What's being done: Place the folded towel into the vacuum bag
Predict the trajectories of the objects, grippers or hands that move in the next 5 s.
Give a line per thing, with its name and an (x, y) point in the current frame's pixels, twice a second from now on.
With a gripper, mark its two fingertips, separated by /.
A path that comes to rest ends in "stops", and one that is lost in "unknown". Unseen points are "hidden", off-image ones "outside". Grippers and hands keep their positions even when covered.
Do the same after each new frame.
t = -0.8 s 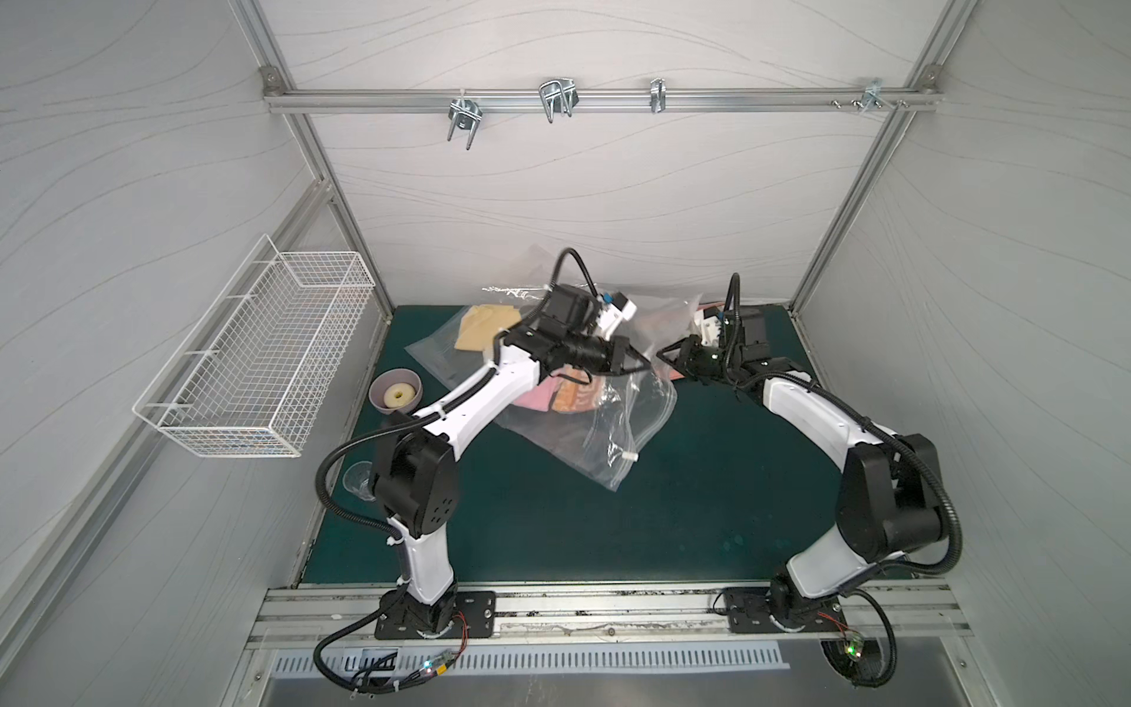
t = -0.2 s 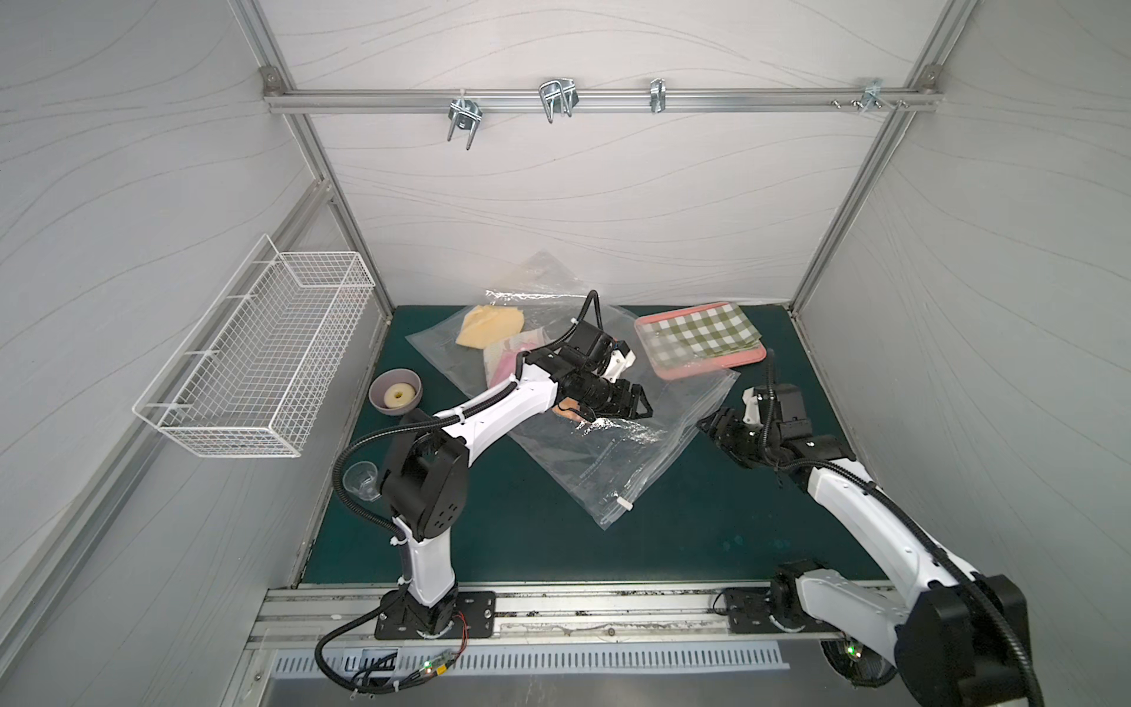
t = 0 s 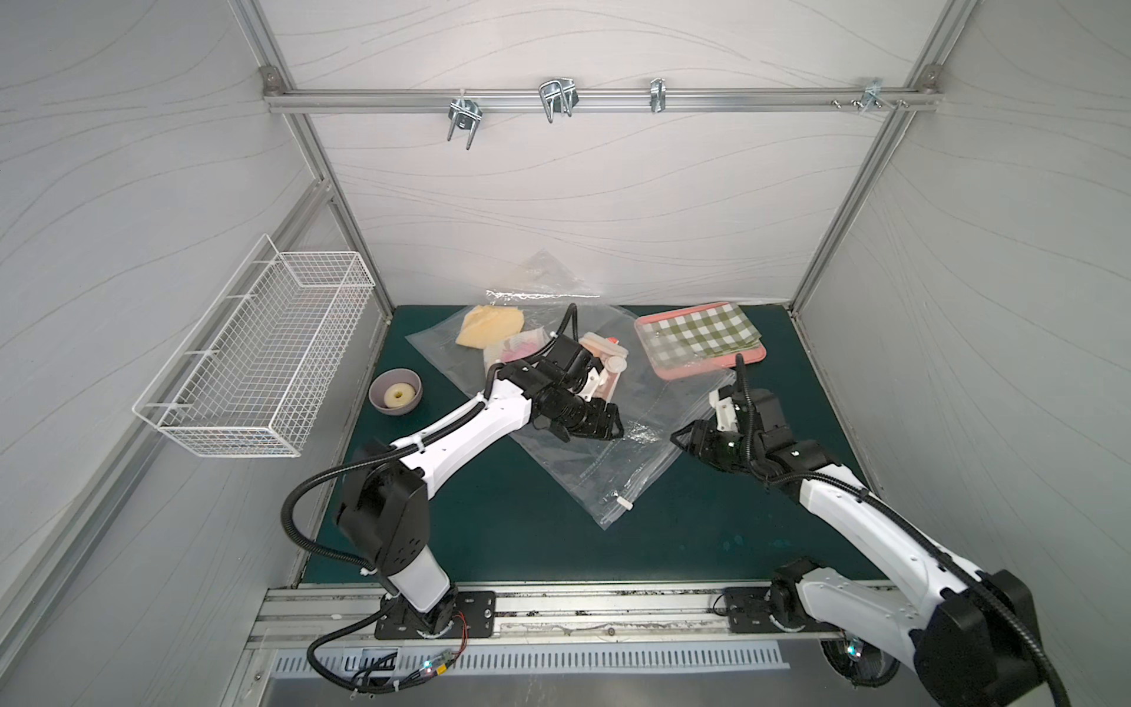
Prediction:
clear plastic vacuum bag: (569, 384) (569, 384) (569, 382) (567, 376) (564, 371) (562, 366) (559, 360) stops
orange lettered folded towel: (592, 378) (592, 378) (594, 377) (596, 372) (595, 367) (593, 362) (590, 357) (588, 355) (588, 355) (587, 357) (585, 364)
robot's left gripper: (591, 429)/(621, 432) (543, 496)/(578, 493) (568, 498)/(596, 494) (599, 484)/(600, 483) (605, 466)/(605, 466) (600, 463)/(617, 459) (614, 469)/(631, 463) (626, 457)/(626, 457) (623, 457)/(623, 457) stops
robot's right gripper: (672, 438)/(689, 447) (642, 427)/(657, 434) (652, 439)/(667, 449) (644, 468)/(658, 476) (636, 477)/(642, 482) (634, 468)/(636, 469) (624, 443)/(625, 444) (624, 443)/(625, 444) (625, 438)/(626, 440) (634, 429)/(635, 431) (650, 424)/(651, 426)

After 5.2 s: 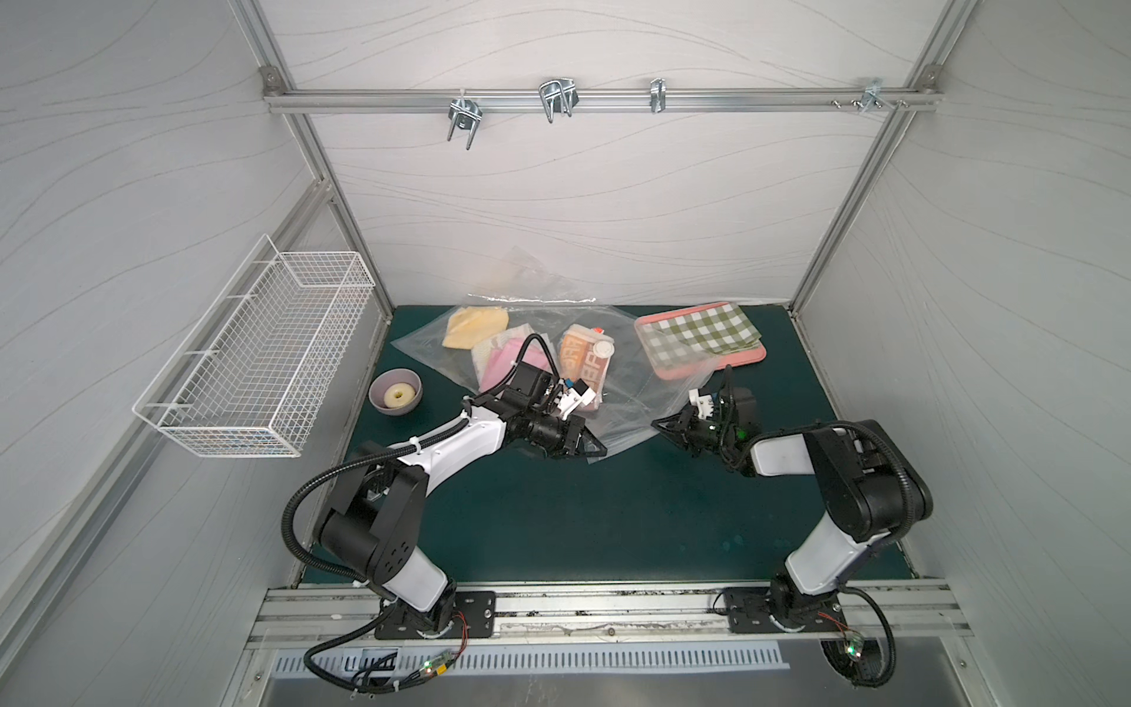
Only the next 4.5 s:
clear plastic vacuum bag: (553, 357) (557, 360) (568, 364) (579, 370) (599, 392) stops
yellow folded towel: (474, 327) (483, 323) (496, 320) (513, 321) (531, 325) stops
pink folded towel: (512, 366) (519, 367) (527, 372) (538, 377) (559, 382) stops
cream folded towel: (511, 355) (517, 356) (526, 360) (540, 363) (562, 367) stops
orange lettered folded towel: (583, 368) (584, 374) (590, 380) (605, 386) (628, 389) stops
robot's left gripper: (604, 452)/(604, 452) (578, 441)/(578, 441) (548, 431)/(548, 431) (542, 429)/(542, 429) (508, 425)/(536, 410) (427, 424)/(471, 408) (420, 427)/(462, 416) (434, 412)/(476, 406) stops
robot's right gripper: (656, 424)/(656, 426) (675, 420)/(676, 422) (708, 418)/(708, 420) (726, 420)/(727, 422) (740, 391)/(751, 412) (729, 390)/(759, 401) (727, 408)/(769, 415) (712, 394)/(748, 393) stops

